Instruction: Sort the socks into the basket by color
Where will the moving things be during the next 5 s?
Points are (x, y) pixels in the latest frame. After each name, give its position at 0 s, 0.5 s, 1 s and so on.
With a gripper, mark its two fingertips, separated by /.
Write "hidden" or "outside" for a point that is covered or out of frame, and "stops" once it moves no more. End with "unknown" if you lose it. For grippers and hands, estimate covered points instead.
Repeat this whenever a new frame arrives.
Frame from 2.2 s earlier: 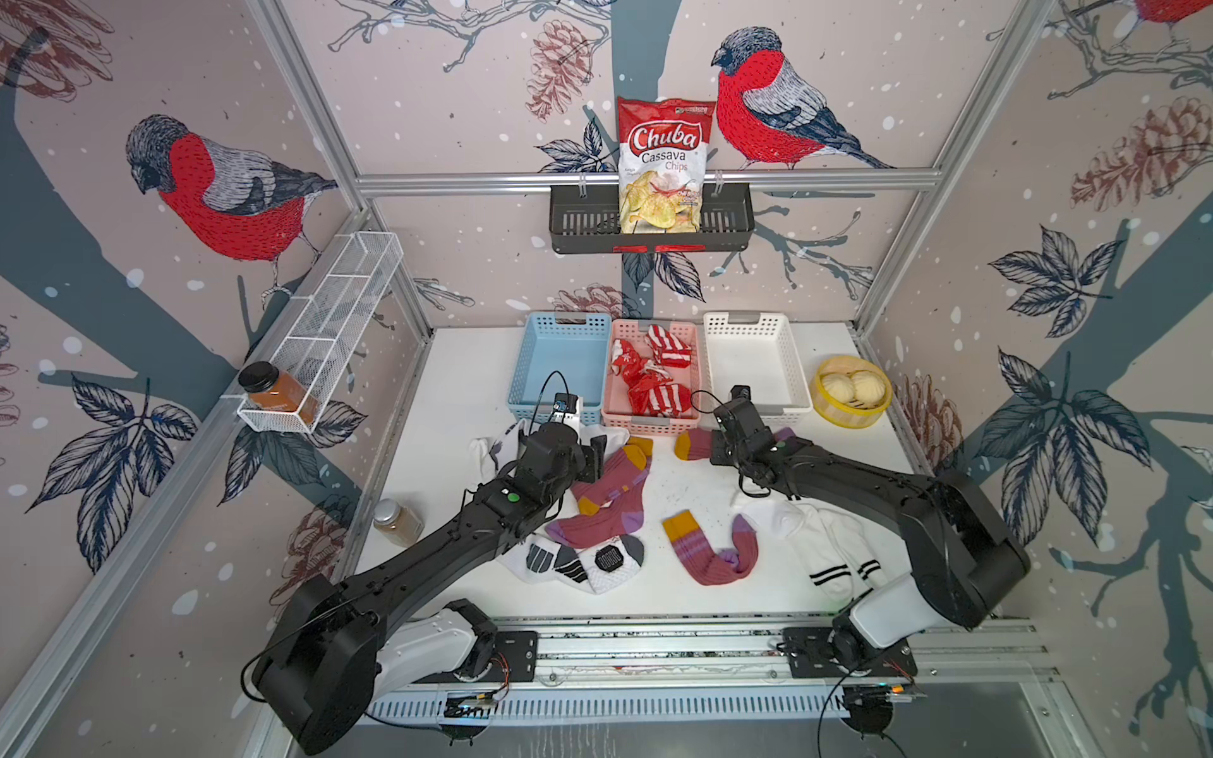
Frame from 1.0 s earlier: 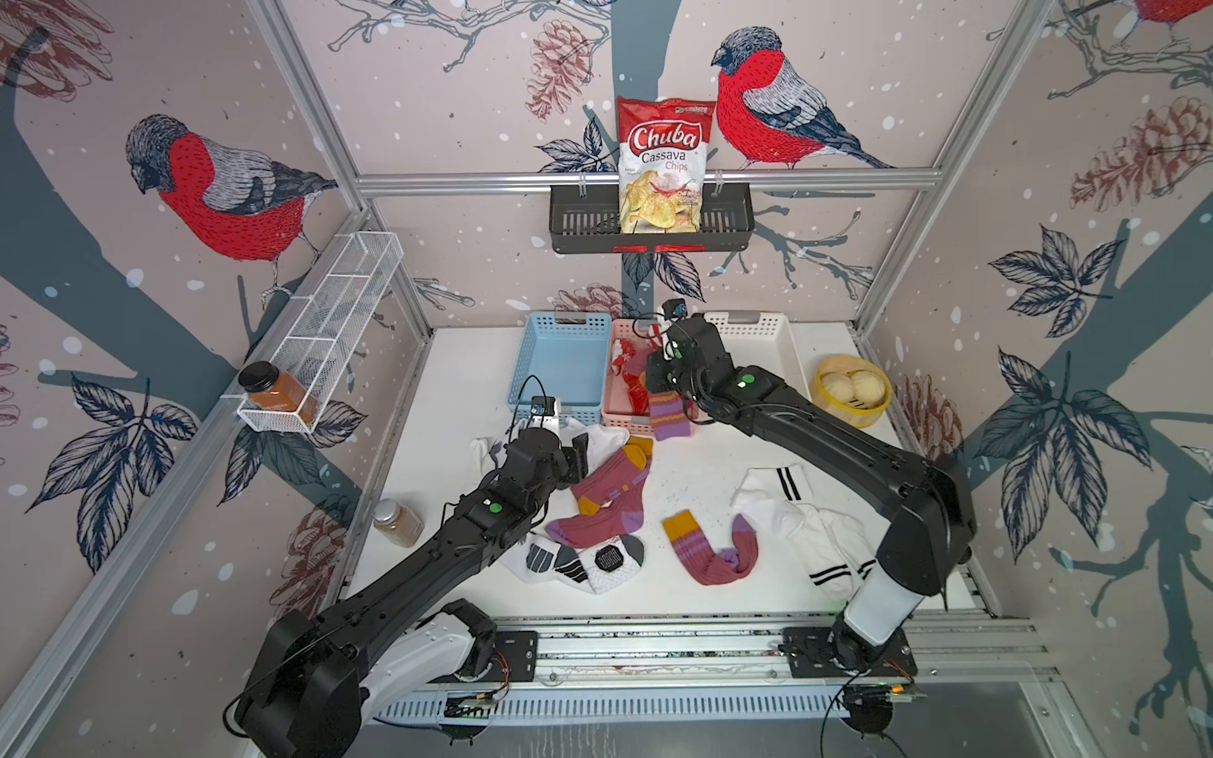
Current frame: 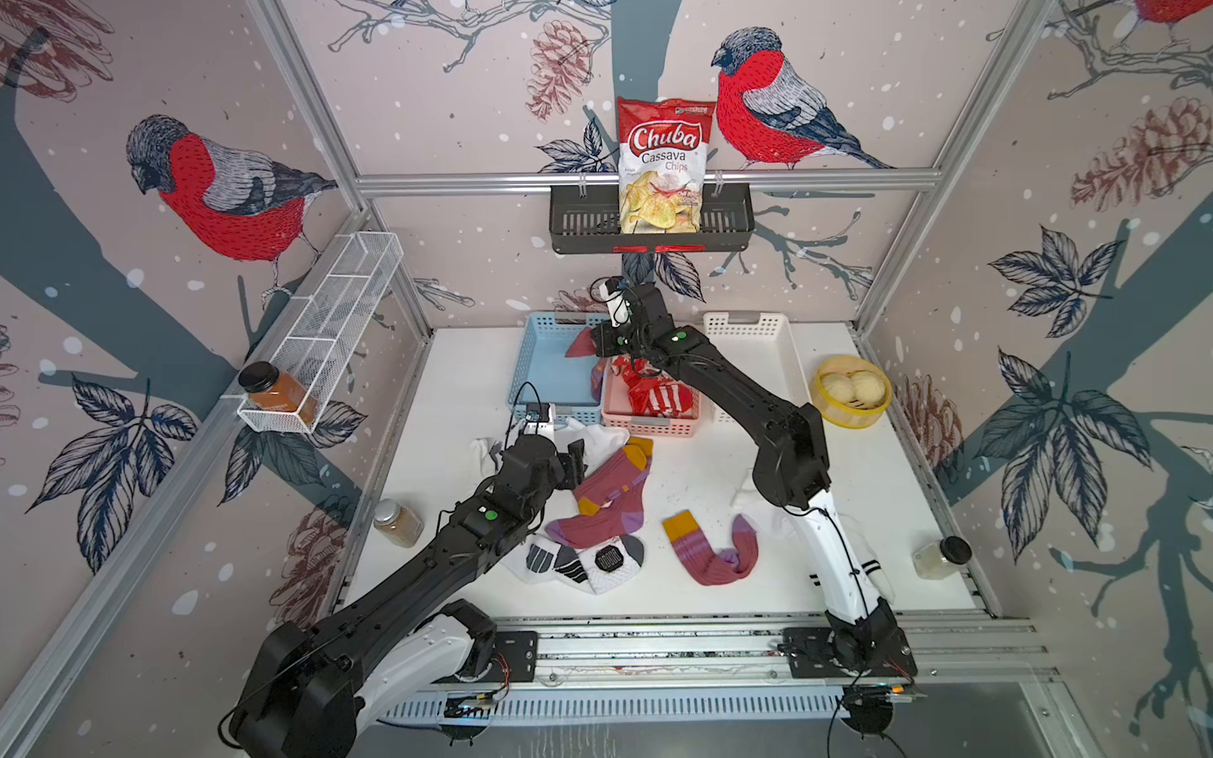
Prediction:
purple striped sock with yellow cuff: (589, 360) (583, 374) (578, 387) stops
purple striped sock with yellow cuff: (614, 476) (614, 476) (614, 476) (614, 476) (614, 476) (616, 475) (623, 474) (631, 476) (620, 460) (596, 404) (580, 364)
robot's left gripper: (548, 441)/(582, 442) (548, 442)/(582, 443) (555, 446)/(588, 448) (594, 480)/(622, 487) (610, 509)/(636, 517) (618, 511)/(638, 518) (632, 511)/(633, 511) (641, 467)/(643, 467) (626, 439)/(628, 439) (592, 387)/(594, 388) (573, 340)/(575, 340)
robot's right gripper: (589, 332)/(590, 332) (579, 349)/(589, 347) (598, 353)/(611, 351) (654, 394)/(669, 394) (684, 424)/(700, 426) (702, 427)/(719, 430) (707, 430)/(724, 433) (716, 429)/(733, 432) (720, 431)/(738, 434) stops

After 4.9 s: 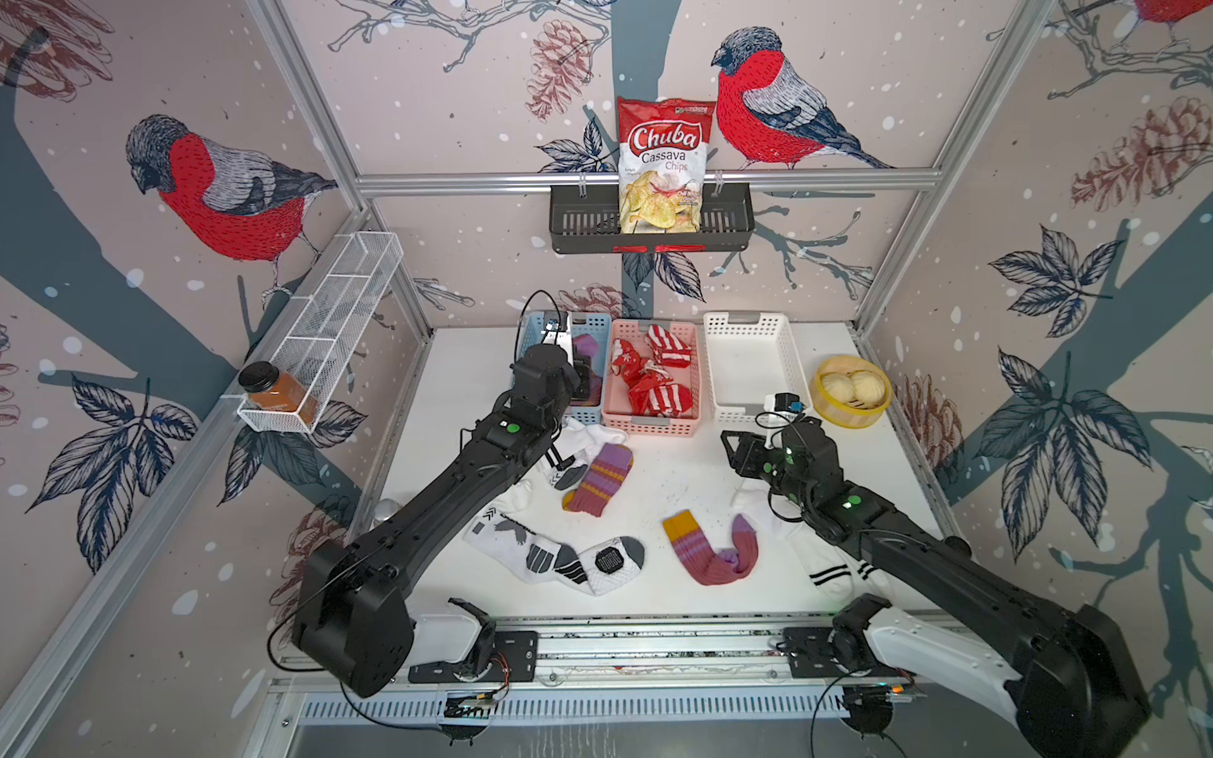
robot's left gripper: (573, 348)/(575, 348) (571, 321)/(572, 321) (561, 326)/(575, 326) (550, 328)/(570, 327) (554, 361)/(576, 360) (568, 408)/(594, 408) (572, 431)/(600, 431) stops
robot's right gripper: (723, 434)/(740, 437) (726, 443)/(743, 446) (727, 446)/(745, 449) (727, 448)/(746, 451) (719, 453)/(739, 456) (716, 455)/(738, 458) (737, 462)/(764, 472) (749, 479)/(779, 494) (751, 479)/(758, 483) (746, 456)/(775, 469) (749, 465)/(783, 481)

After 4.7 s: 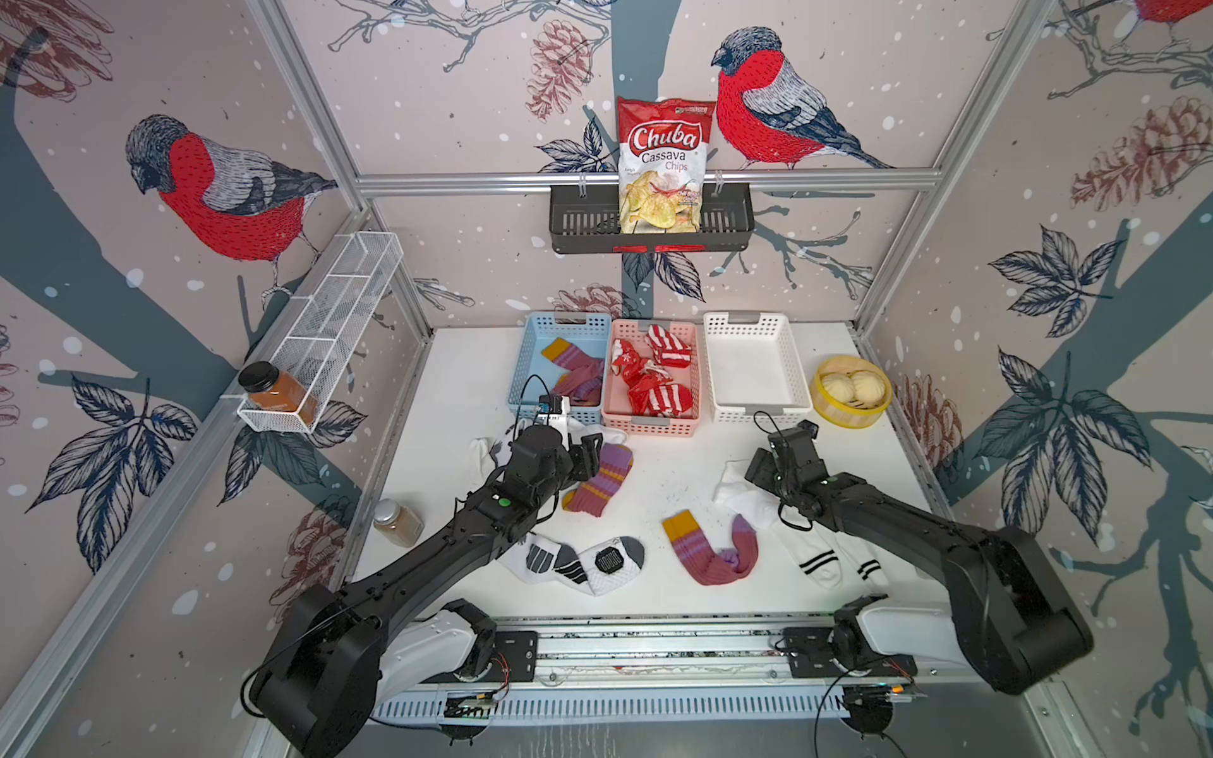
white sock with black stripes: (754, 487) (751, 485) (745, 494) (738, 505) (736, 512) (738, 513) (731, 500) (735, 464) (753, 409) (758, 379) (752, 374)
robot's right gripper: (753, 463)/(788, 480) (747, 460)/(776, 473) (742, 456)/(747, 458) (727, 442)/(757, 451) (722, 491)/(760, 501) (736, 497)/(767, 507) (724, 474)/(730, 475) (734, 440)/(739, 441) (765, 385)/(769, 386) (771, 334)/(773, 335) (745, 352)/(761, 356)

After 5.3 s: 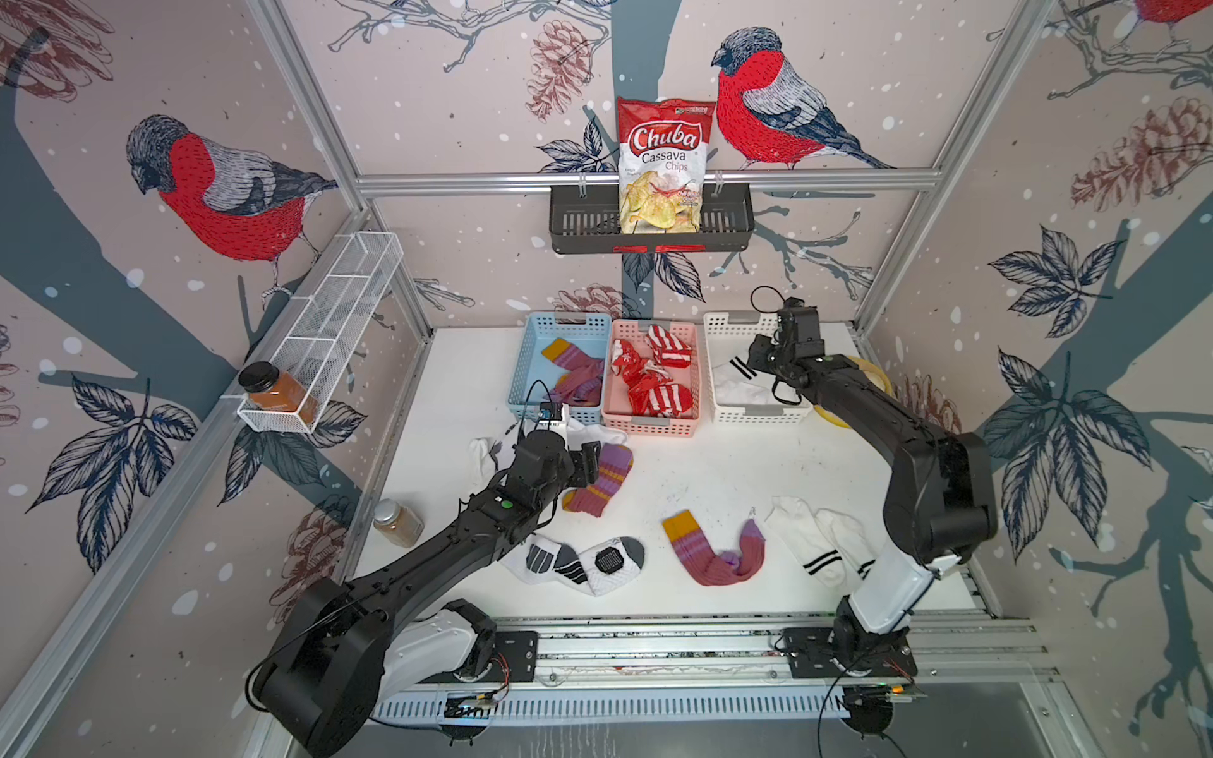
white sock with black stripes: (574, 447) (574, 447) (574, 447) (574, 447) (574, 447) (574, 447) (575, 446) (582, 438) (610, 409) (673, 376) (738, 348)
robot's left gripper: (566, 444)/(598, 445) (542, 446)/(571, 442) (533, 455)/(560, 450) (540, 454)/(550, 452) (546, 451)/(547, 451) (539, 453)/(551, 451) (547, 452)/(548, 452) (548, 423)/(550, 423) (589, 377)/(590, 378) (668, 330)/(669, 330) (742, 299)/(743, 300)
robot's right gripper: (748, 348)/(769, 354) (735, 393)/(758, 398) (744, 425)/(768, 431) (746, 435)/(768, 442) (748, 437)/(769, 444) (748, 437)/(771, 443) (750, 437)/(772, 443) (751, 439)/(774, 446) (758, 435)/(780, 443) (779, 437)/(802, 447) (787, 443)/(809, 454)

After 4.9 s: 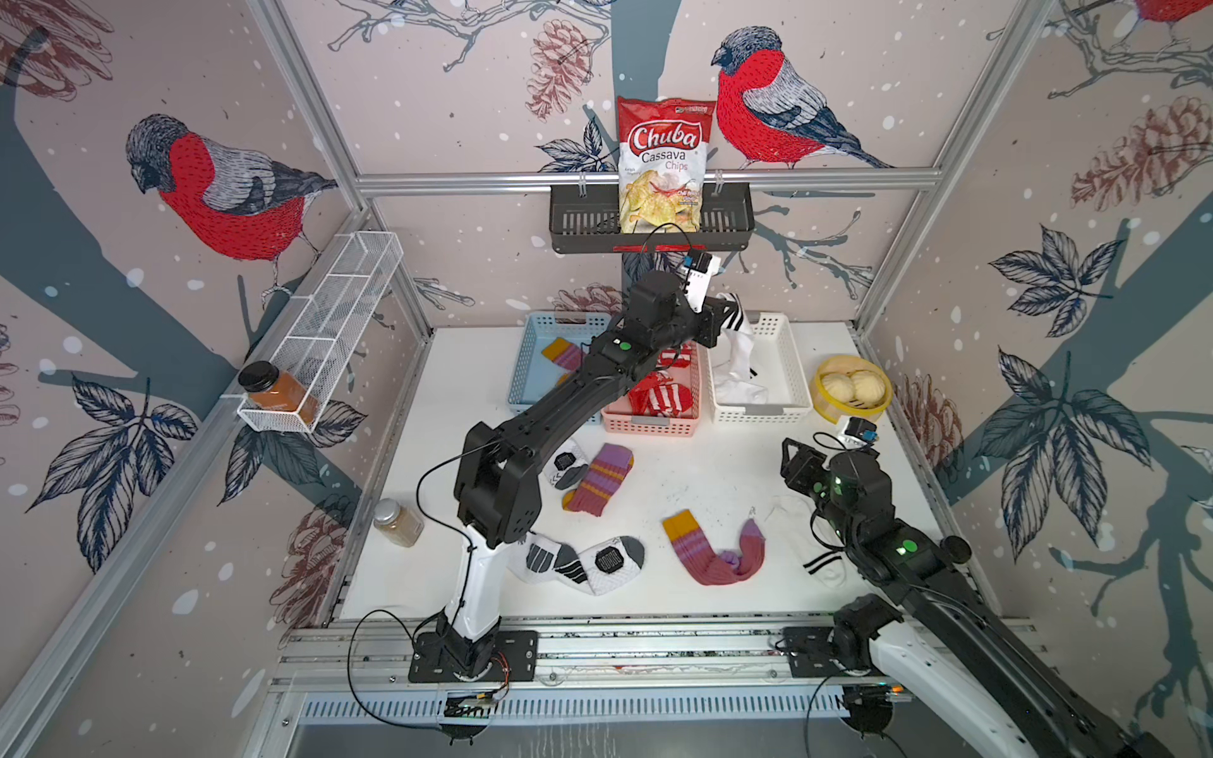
purple striped sock with yellow cuff: (715, 551) (715, 551) (715, 551) (715, 551) (715, 551) (715, 551) (715, 551) (716, 551) (718, 538) (691, 494) (655, 455)
white sock with black stripes: (737, 347) (743, 352) (739, 373) stops
robot's left gripper: (733, 304)/(734, 305) (749, 320)/(750, 320) (737, 328)/(753, 333) (698, 341)/(717, 347) (628, 397)/(653, 402) (588, 462)/(614, 466) (581, 470)/(610, 474) (560, 466)/(592, 468) (556, 468)/(589, 470) (558, 470)/(590, 472) (573, 469)/(605, 474)
robot's right gripper: (785, 441)/(808, 452) (790, 448)/(811, 459) (789, 449)/(811, 460) (781, 451)/(806, 463) (741, 461)/(768, 467) (721, 463)/(748, 467) (677, 511)/(706, 505) (667, 532)/(695, 522) (681, 514)/(688, 512) (641, 423)/(647, 421) (629, 413)/(635, 412)

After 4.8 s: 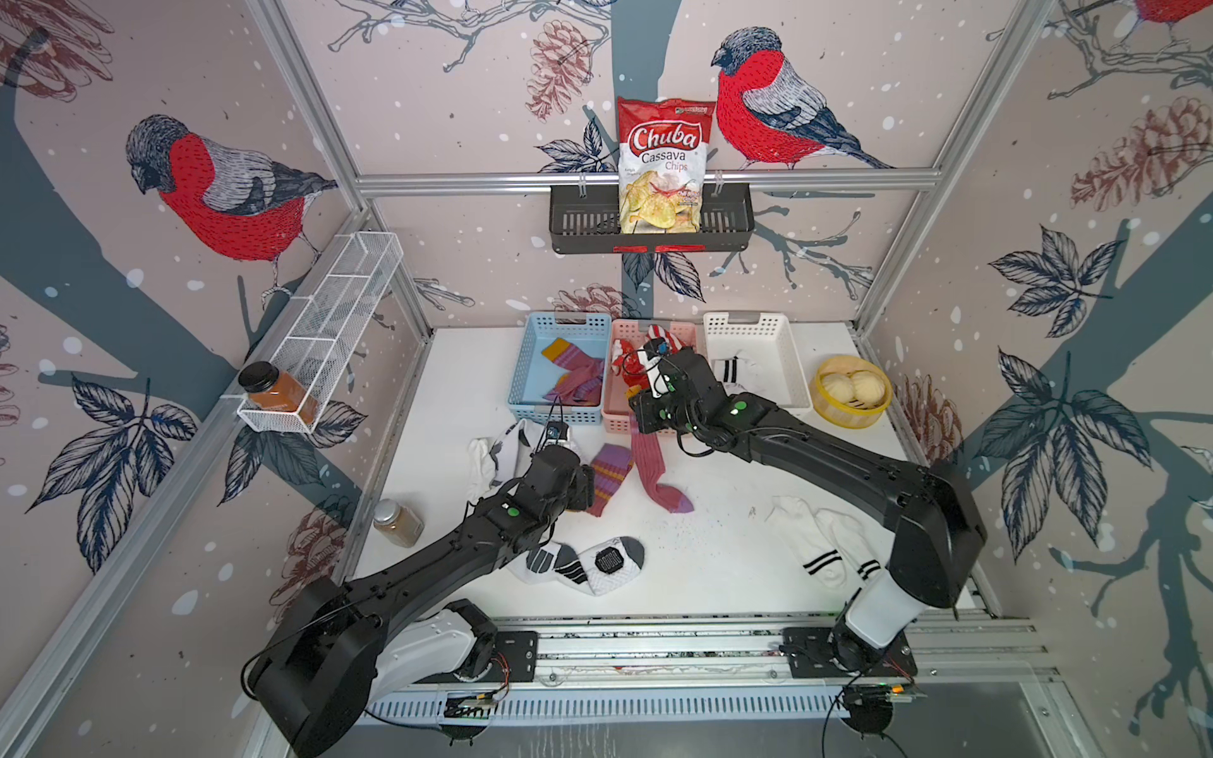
purple striped sock with yellow cuff: (654, 459) (656, 449) (648, 445) (648, 445) (627, 431) (604, 410) (586, 379) (570, 349) (580, 373) stops
robot's left gripper: (559, 470)/(593, 472) (602, 449)/(634, 461) (631, 433)/(657, 448) (648, 435)/(650, 436) (627, 411)/(629, 411) (605, 379)/(607, 380) (587, 335)/(589, 335) (574, 312)/(576, 312) (582, 340)/(583, 340) (565, 358)/(580, 357) (558, 354)/(576, 352)
robot's right gripper: (629, 402)/(636, 400) (625, 399)/(631, 397) (620, 401)/(625, 399) (629, 401)/(636, 399) (673, 394)/(693, 393) (699, 445)/(720, 447) (696, 468)/(717, 470) (701, 478)/(721, 481) (703, 479)/(723, 482) (702, 481)/(723, 485) (680, 480)/(703, 482)

